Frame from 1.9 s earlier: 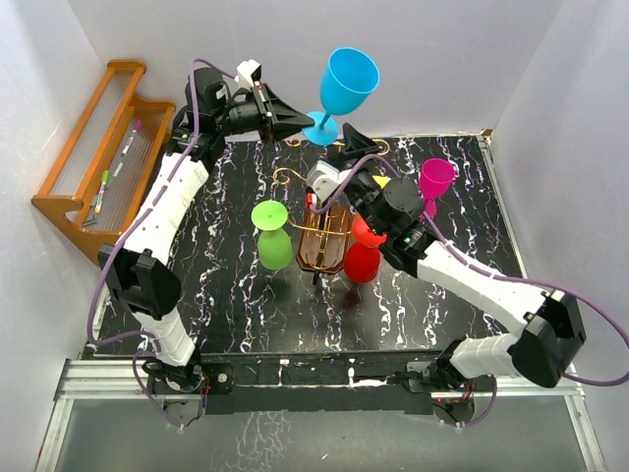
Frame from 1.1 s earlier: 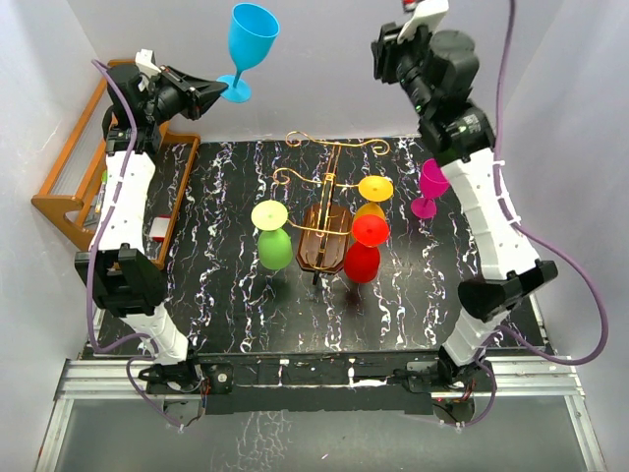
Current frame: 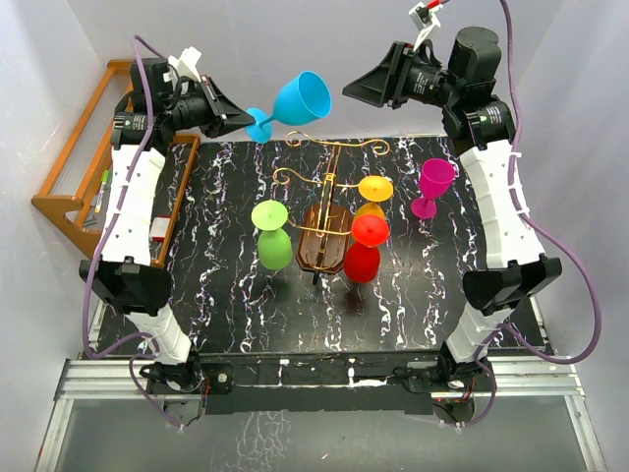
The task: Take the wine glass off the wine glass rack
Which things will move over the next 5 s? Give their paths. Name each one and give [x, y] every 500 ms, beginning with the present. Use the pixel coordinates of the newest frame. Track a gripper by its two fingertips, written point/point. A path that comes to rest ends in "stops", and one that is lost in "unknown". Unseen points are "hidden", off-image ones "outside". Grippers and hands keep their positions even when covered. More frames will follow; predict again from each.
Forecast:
blue wine glass: [295, 103] [308, 110] [321, 113] [330, 113] [358, 96] [459, 101] [491, 154] [472, 189] stops
robot's left gripper: [254, 120]/[255, 119] [267, 124]/[268, 123] [279, 124]/[280, 123] [286, 125]/[287, 124] [275, 133]/[298, 115] [272, 106]/[287, 92] [278, 118]/[280, 116] [274, 124]/[279, 121] [273, 134]/[280, 128] [277, 131]/[291, 112] [281, 125]/[282, 124]
robot's right gripper: [343, 89]/[351, 89] [345, 93]/[352, 92] [346, 100]/[352, 99] [345, 110]/[348, 110] [363, 103]/[364, 104] [505, 94]/[506, 95] [505, 174]/[506, 174] [489, 194]/[491, 195] [481, 190]/[488, 195] [459, 128]/[468, 136] [396, 168]/[404, 175]

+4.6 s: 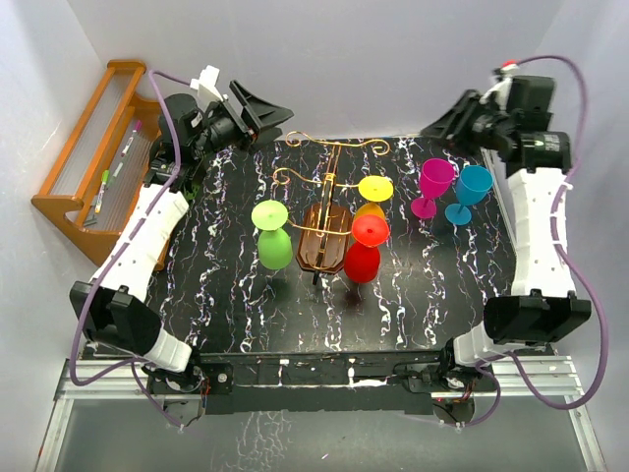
yellow-orange wine glass: [372, 206] [372, 206] [372, 206] [372, 206] [372, 206] [373, 205] [390, 203] [384, 192] [375, 196] [371, 207] [394, 205]
robot's left gripper: [281, 130]/[291, 112] [277, 124]/[278, 123] [275, 134]/[276, 133] [276, 135]/[276, 134] [276, 138]/[277, 137] [277, 138]/[277, 137] [278, 138]/[278, 137] [278, 137]/[279, 136] [280, 135]/[282, 134] [283, 135]/[285, 132] [287, 131]/[289, 127]
robot's right gripper: [422, 134]/[430, 140] [396, 174]/[403, 181] [389, 191]/[396, 198] [386, 185]/[392, 192] [381, 192]/[383, 194] [384, 191]/[385, 193] [389, 184]/[389, 185] [386, 173]/[386, 174] [380, 180]/[380, 181] [369, 192]/[369, 192] [390, 197]/[391, 198]

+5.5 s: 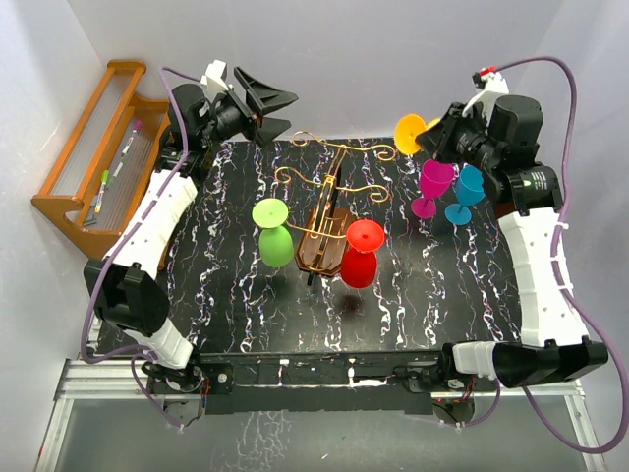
yellow-orange wine glass: [433, 136] [354, 63] [346, 57] [333, 63] [322, 74] [314, 78] [300, 89] [298, 104] [298, 108] [298, 110] [328, 101]
robot's left gripper: [290, 123]/[296, 96] [296, 99]/[296, 71] [296, 133]/[303, 104] [298, 132]/[303, 110] [303, 130]/[303, 128] [286, 106]/[286, 104] [260, 115]/[262, 114] [254, 125]/[255, 124] [255, 126]/[256, 125] [256, 126]/[258, 125] [241, 135]/[269, 119]
robot's right gripper: [417, 138]/[418, 138] [339, 116]/[340, 115] [328, 116]/[329, 115] [314, 125]/[314, 124] [307, 141]/[310, 135] [363, 121]/[379, 110] [373, 73]/[384, 72] [351, 91]/[361, 90] [338, 95]/[347, 93] [315, 109]/[325, 107] [334, 104]/[335, 104]

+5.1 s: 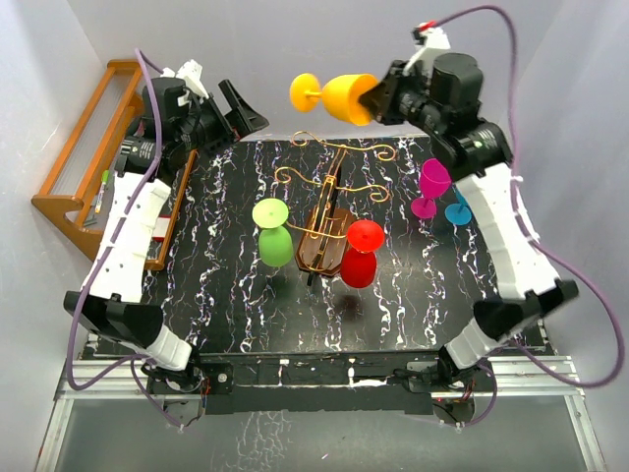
yellow-orange wine glass: [339, 97] [436, 141] [435, 205] [426, 220] stops
red wine glass: [361, 255] [361, 255] [361, 255] [361, 255] [361, 255] [361, 255] [361, 255] [360, 254] [360, 253] [371, 246] [371, 242]
robot's left gripper: [239, 139]/[267, 121] [245, 120]/[246, 119] [242, 146]/[243, 146] [243, 175]/[248, 171] [242, 178]/[248, 173] [241, 159]/[248, 153] [243, 156]/[250, 150] [245, 157]/[251, 151] stops
robot's right gripper: [362, 98]/[363, 98] [475, 142]/[476, 142] [452, 218]/[453, 218] [444, 226]/[446, 227] [440, 218]/[447, 221] [414, 161]/[425, 165] [386, 221]/[394, 225] [377, 238]/[384, 242] [373, 237]/[377, 239] [377, 229]/[378, 229] [372, 218]/[373, 218]

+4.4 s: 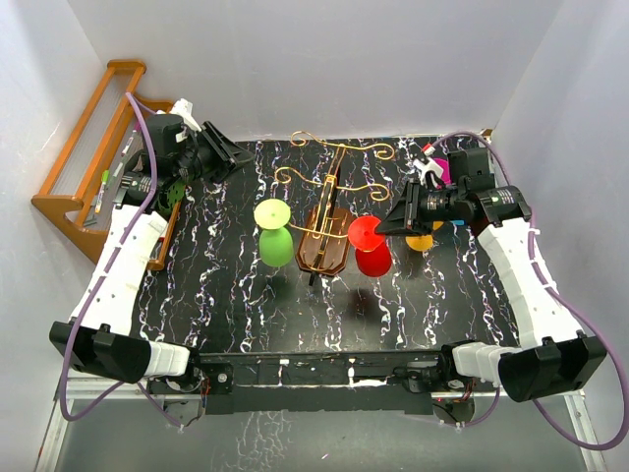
red wine glass: [371, 247] [371, 243] [373, 244] [388, 264] [401, 225] [413, 142] [336, 66] [331, 58] [311, 68] [297, 83] [287, 96]
robot's left gripper: [246, 161]/[252, 155] [246, 161]/[252, 155] [246, 161]/[252, 155] [249, 159]/[255, 152] [250, 152]/[256, 145] [266, 132]/[274, 105] [287, 128]/[286, 94] [288, 134]/[287, 98] [290, 131]/[288, 110] [290, 124]/[289, 119] [290, 126]/[290, 125]
robot's right gripper: [376, 230]/[377, 230] [374, 219]/[374, 219] [370, 222]/[370, 223] [378, 251]/[379, 251] [416, 219]/[417, 219] [401, 145]/[402, 145] [323, 121]/[323, 120] [310, 122]/[311, 120] [293, 132]/[294, 131] [287, 138]/[287, 137] [302, 161]/[308, 149]

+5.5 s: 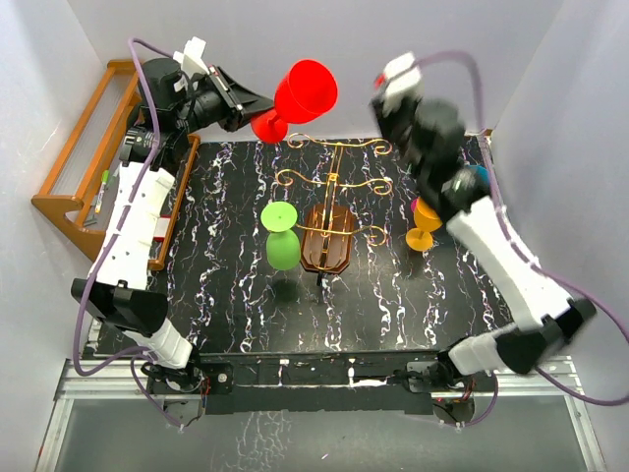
red wine glass: [299, 98] [293, 122] [290, 127] [314, 118] [377, 113] [507, 160] [474, 223] [463, 225] [464, 224] stops
robot's left gripper: [272, 103]/[273, 102] [251, 120]/[252, 119] [250, 120]/[252, 119] [250, 120]/[251, 119] [228, 134]/[257, 114] [223, 142]/[252, 121] [218, 167]/[247, 146] [204, 176]/[234, 156] [204, 177]/[235, 157] [206, 181]/[237, 161] [207, 185]/[238, 165]
robot's right gripper: [381, 106]/[395, 100] [341, 100]/[350, 96] [321, 121]/[328, 117] [309, 127]/[310, 127] [408, 101]/[410, 101] [529, 180]/[530, 181] [491, 236]/[492, 237] [477, 234]/[479, 235] [475, 209]/[485, 217] [389, 129]/[399, 134] [292, 187]/[303, 188]

